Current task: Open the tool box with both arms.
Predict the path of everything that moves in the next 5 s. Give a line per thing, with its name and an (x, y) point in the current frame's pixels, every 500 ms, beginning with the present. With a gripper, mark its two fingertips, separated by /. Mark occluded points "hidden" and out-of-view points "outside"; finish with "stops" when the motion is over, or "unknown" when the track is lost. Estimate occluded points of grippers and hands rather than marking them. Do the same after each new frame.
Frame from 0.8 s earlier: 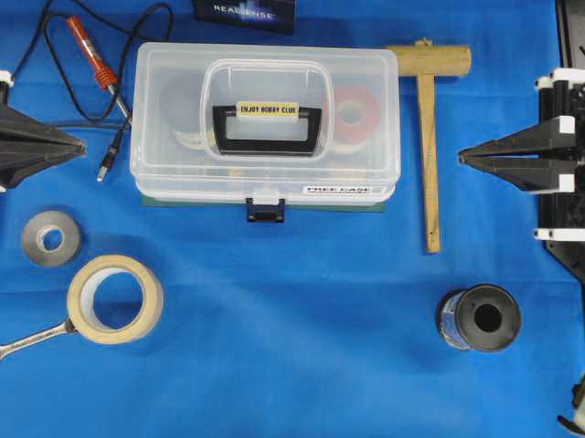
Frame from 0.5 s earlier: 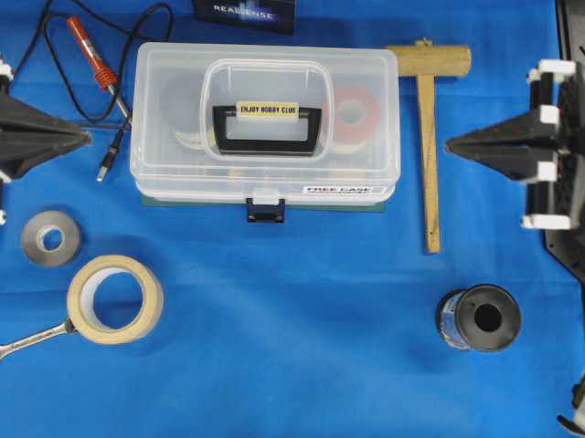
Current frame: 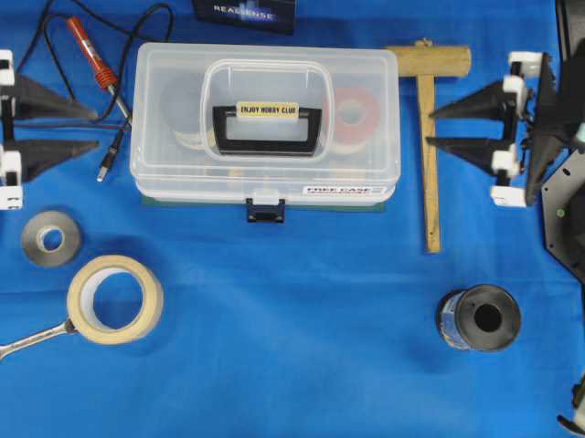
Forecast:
clear plastic tool box lid: (265, 117) (265, 117) (265, 117) (265, 108) (263, 88) (266, 66) (267, 48) (269, 36) (270, 25) (270, 17) (270, 15)
robot's left gripper: (99, 104)/(103, 144) (122, 99)/(133, 164) (138, 95)/(151, 158) (130, 81)/(143, 147) (107, 33)/(130, 101) outside/(128, 66) outside/(136, 30) outside outside outside outside
robot's right gripper: (426, 149)/(434, 108) (403, 163)/(418, 107) (392, 159)/(407, 103) (393, 151)/(409, 94) (402, 121)/(422, 61) (406, 86)/(433, 28) (410, 40)/outside outside outside outside outside

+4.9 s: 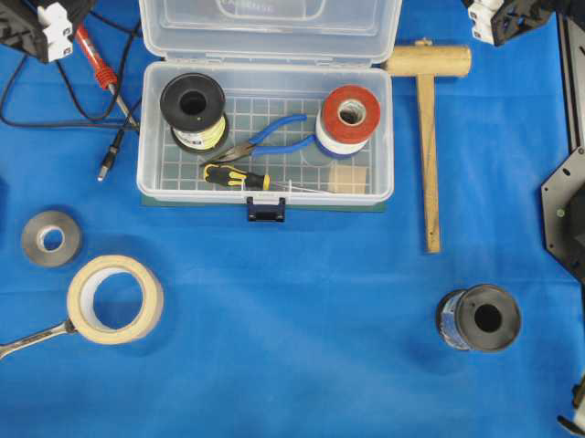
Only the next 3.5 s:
robot's left gripper: outside outside/(126, 24) (114, 87)/(124, 157) (106, 120)/(108, 191) (88, 135)/(87, 204) (88, 140)/(86, 209) stops
robot's right gripper: outside (417, 31)/outside (405, 162)/(417, 101) (425, 188)/(431, 124) (453, 199)/(459, 138) stops

